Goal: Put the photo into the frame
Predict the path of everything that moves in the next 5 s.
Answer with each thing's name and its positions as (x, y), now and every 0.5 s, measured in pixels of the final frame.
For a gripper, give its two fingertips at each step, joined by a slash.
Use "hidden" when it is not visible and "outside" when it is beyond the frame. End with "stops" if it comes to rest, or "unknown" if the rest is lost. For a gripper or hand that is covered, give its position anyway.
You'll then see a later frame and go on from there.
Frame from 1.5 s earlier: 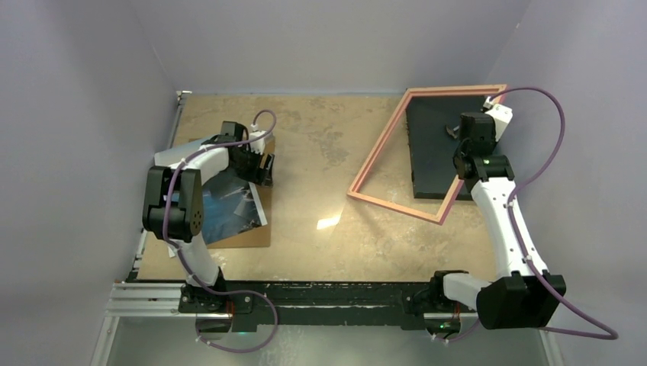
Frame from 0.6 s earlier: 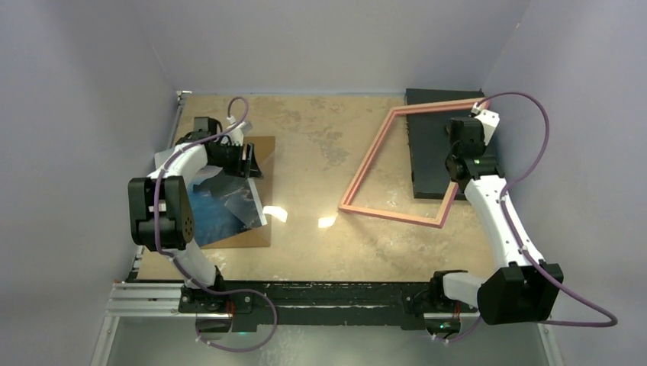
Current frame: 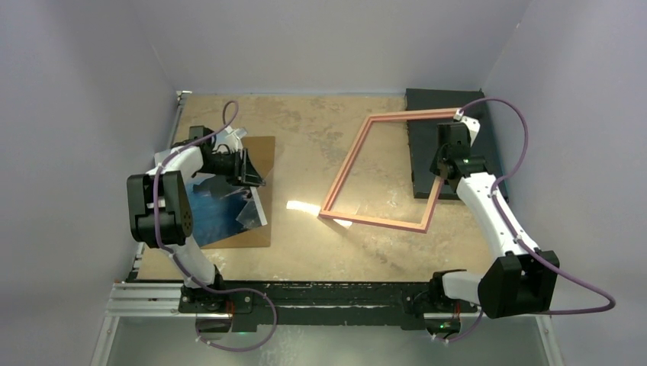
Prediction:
wooden picture frame: (393, 167) (390, 168) (386, 168) (377, 167) (368, 158) (360, 154) (356, 154) stops
clear plastic sheet: (297, 184) (298, 187) (300, 191) (302, 192) (305, 190) (304, 190) (301, 190) (300, 190) (297, 192) (298, 199) (299, 203)
robot's left gripper: (261, 183)/(265, 182) (264, 194)/(266, 193) (251, 196)/(261, 195) (250, 198)/(263, 200) (248, 185)/(261, 193) (244, 185)/(259, 195) (234, 187)/(250, 197) (228, 189)/(245, 201) (221, 187)/(239, 198) (239, 203)/(253, 212) (246, 208)/(258, 216)
robot's right gripper: (440, 166)/(446, 168) (436, 169)/(443, 171) (433, 171)/(439, 174) (420, 158)/(426, 160) (412, 156)/(418, 158) (402, 162)/(407, 164) (391, 144)/(417, 154) (376, 148)/(404, 155) (301, 239)/(329, 229) (317, 258)/(346, 252) (313, 261)/(341, 256)

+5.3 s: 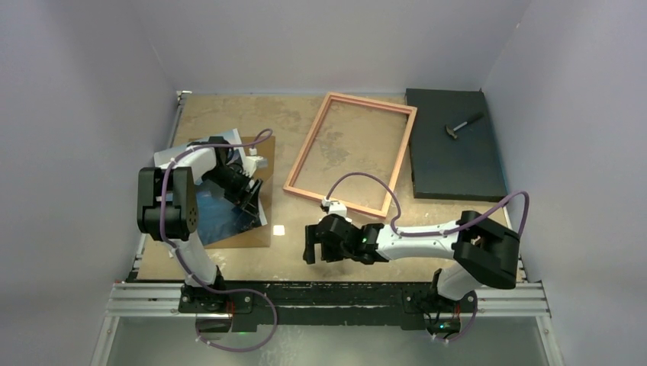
wooden picture frame: (354, 152) (353, 150) (354, 149) (356, 152) (357, 150) (351, 156) (354, 160) (354, 162) (353, 161) (346, 154) (339, 148)
clear plastic sheet: (299, 204) (296, 200) (292, 195) (290, 197) (287, 192) (275, 184) (255, 166) (229, 143) (215, 131) (212, 130) (210, 129)
robot's left gripper: (248, 208)/(259, 215) (249, 202)/(255, 206) (252, 195)/(255, 198) (257, 206)/(258, 207) (252, 201)/(253, 201) (240, 193)/(241, 193) (219, 184)/(220, 184) (194, 160)/(195, 161) (181, 150)/(183, 150) (174, 142)/(175, 143) (174, 147)/(175, 148)
robot's right gripper: (305, 256)/(331, 253) (301, 254)/(326, 251) (300, 253)/(325, 250) (294, 251)/(317, 248) (293, 246)/(318, 243) (301, 214)/(328, 211) (306, 183)/(333, 181) (294, 174)/(319, 171) (293, 160)/(315, 158) (307, 157)/(309, 157) (300, 156)/(301, 155)

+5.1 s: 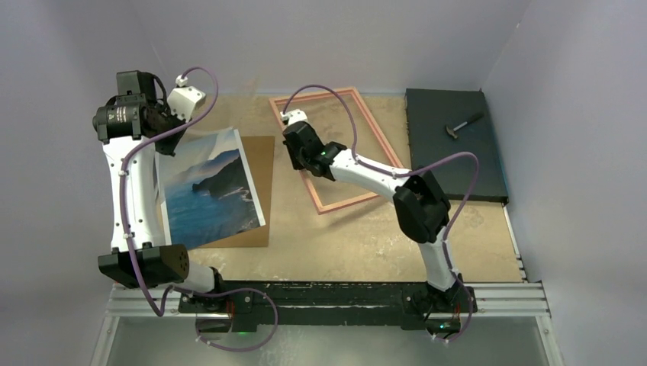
wooden picture frame: (338, 147) (324, 166) (309, 186) (308, 195) (308, 195) (308, 195) (308, 195) (311, 189) (310, 178) (309, 174) (323, 182)
robot's right gripper: (297, 156)/(299, 156) (296, 198)/(297, 197) (294, 234)/(295, 232) (296, 247)/(302, 227) (245, 195)/(273, 183) (236, 192)/(261, 186) (230, 184)/(253, 179) (240, 182)/(249, 179) (245, 188)/(249, 186) (272, 217)/(274, 215) (298, 240)/(304, 229)

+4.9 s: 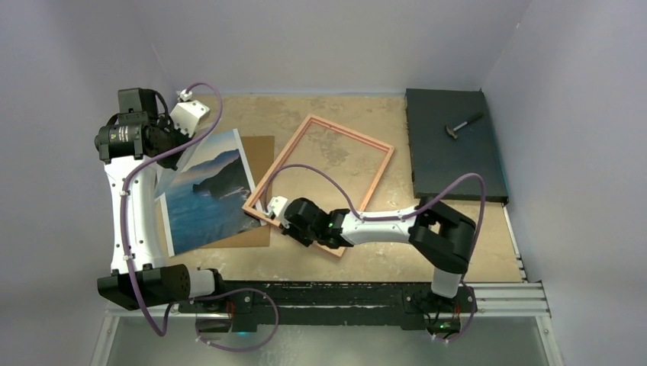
wooden picture frame: (322, 182) (323, 183) (323, 183) (330, 177) (339, 168) stops
clear plastic sheet: (206, 139) (206, 138) (205, 138) (205, 138) (206, 140) (207, 147) (209, 155) (210, 161) (210, 161) (208, 158) (211, 146)
robot's left gripper: (177, 157)/(178, 158) (176, 155)/(178, 156) (177, 156)/(178, 157) (178, 156)/(179, 157) (179, 156)/(180, 156) (177, 152)/(178, 153) (179, 167)/(180, 169) (179, 171)/(180, 172) (179, 171)/(180, 172) (178, 170)/(179, 172) (124, 105)/(159, 122)
robot's right gripper: (296, 233)/(297, 231) (287, 216)/(308, 200) (267, 168)/(292, 168) (274, 170)/(284, 169) (283, 180)/(297, 178) (257, 167)/(276, 152) (246, 150)/(249, 121) (240, 171)/(238, 145) (224, 166)/(223, 145) (223, 155)/(223, 155) (219, 146)/(219, 146)

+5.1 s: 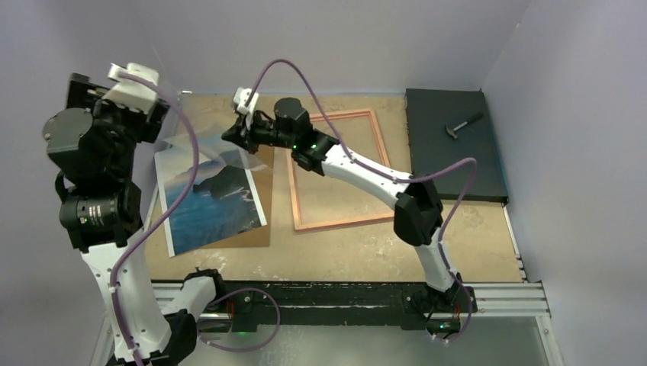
wooden picture frame: (339, 168) (339, 168) (339, 168) (339, 168) (338, 170) (334, 185) stops
clear plastic sheet: (212, 144) (309, 144) (342, 164) (350, 171) (357, 176) (354, 176) (340, 173) (326, 174) (326, 183) (328, 189) (328, 190)
robot's left gripper: (92, 85)/(143, 100) (147, 100)/(188, 110) (231, 146)/(256, 155) (281, 170)/(297, 177) (289, 171)/(296, 174) (283, 180)/(289, 183) (264, 152)/(281, 156) (220, 144)/(237, 144) (232, 164)/(244, 165) (265, 185)/(270, 186) (271, 190)/(275, 191)
robot's right gripper: (223, 134)/(223, 134) (319, 90)/(319, 90) (364, 119)/(364, 119) (385, 120)/(385, 120) (390, 129)/(390, 129) (385, 130)/(385, 130) (368, 127)/(368, 127) (332, 116)/(332, 116) (354, 164)/(354, 164) (359, 178)/(359, 178) (350, 181)/(355, 185)

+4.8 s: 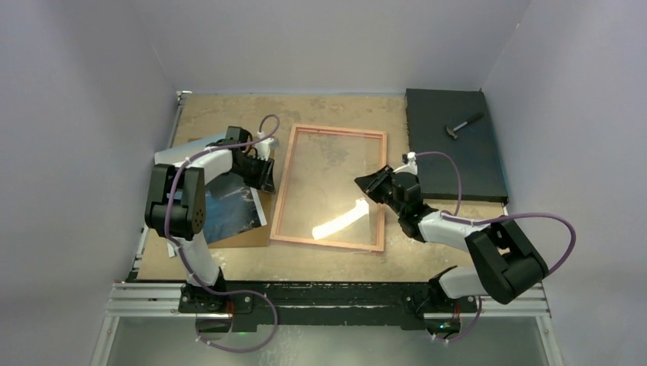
robot's left gripper: (271, 190)/(275, 191) (271, 189)/(274, 190) (271, 189)/(274, 190) (265, 173)/(273, 176) (260, 167)/(270, 170) (273, 183)/(278, 185) (278, 182)/(281, 183) stops
robot's right gripper: (356, 179)/(358, 181) (345, 187)/(350, 190) (340, 194)/(343, 195) (349, 178)/(349, 178) (365, 175)/(365, 175) (363, 179)/(363, 179) (362, 178)/(362, 178) (361, 178)/(361, 178) (361, 175)/(361, 175) (354, 164)/(354, 164) (352, 162)/(352, 162)

